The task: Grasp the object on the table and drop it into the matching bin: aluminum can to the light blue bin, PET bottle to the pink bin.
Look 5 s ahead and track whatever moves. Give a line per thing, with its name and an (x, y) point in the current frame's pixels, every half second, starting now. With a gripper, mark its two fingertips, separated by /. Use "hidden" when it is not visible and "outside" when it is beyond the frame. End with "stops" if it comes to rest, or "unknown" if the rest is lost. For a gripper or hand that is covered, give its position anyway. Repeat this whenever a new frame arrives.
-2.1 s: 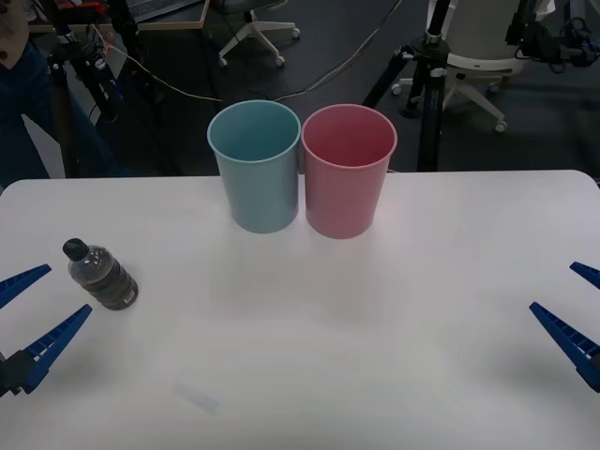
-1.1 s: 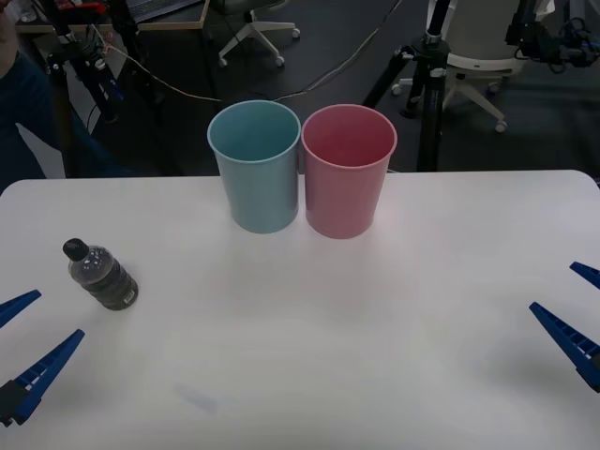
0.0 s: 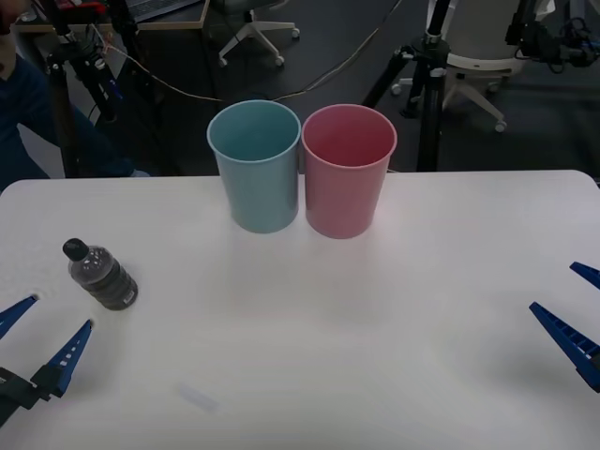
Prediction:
clear PET bottle with black cap: (102, 276) (102, 276) (102, 276) (102, 276) (103, 276) (108, 276) (109, 276) (107, 283) (113, 289) (126, 281) (130, 255)
robot's left gripper: (86, 325)/(35, 301) (101, 302)/(53, 281) (114, 289)/(68, 269) (129, 282)/(85, 262) (141, 272)/(98, 253) (131, 264)/(113, 256) (127, 262)/(115, 257) (124, 272)/(113, 266) (133, 276)/(121, 270) (150, 270)/(138, 263) (153, 245)/(140, 237)

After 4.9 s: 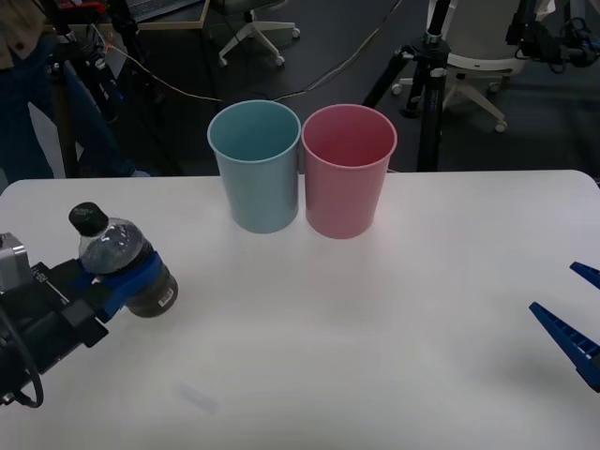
clear PET bottle with black cap: (126, 262) (162, 205) (197, 148) (242, 96) (304, 59) (349, 52) (369, 61) (371, 69) (375, 78) (368, 104) (334, 148)
robot's left gripper: (152, 251)/(139, 243) (179, 208)/(167, 199) (223, 153)/(212, 143) (276, 86)/(265, 77) (334, 54)/(322, 47) (379, 50)/(365, 42) (393, 59)/(380, 51) (396, 71)/(384, 62) (398, 74)/(386, 65) (419, 77)/(377, 49) (422, 78)/(374, 47)

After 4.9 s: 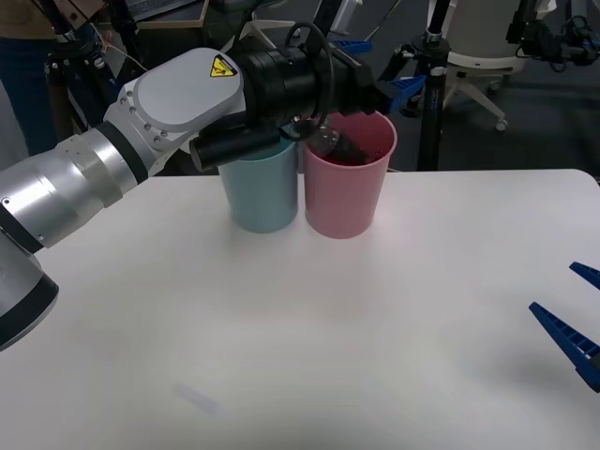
clear PET bottle with black cap: (333, 145) (341, 166) (350, 187) stops
robot's left gripper: (422, 77)/(374, 46) (422, 74)/(374, 44) (412, 71)/(365, 40) (367, 70)/(329, 34) (317, 77)/(283, 35) (268, 100)/(240, 53) (207, 129)/(181, 77) (143, 160)/(111, 110) (86, 207)/(46, 170) (78, 276)/(34, 239) (64, 310)/(20, 272)

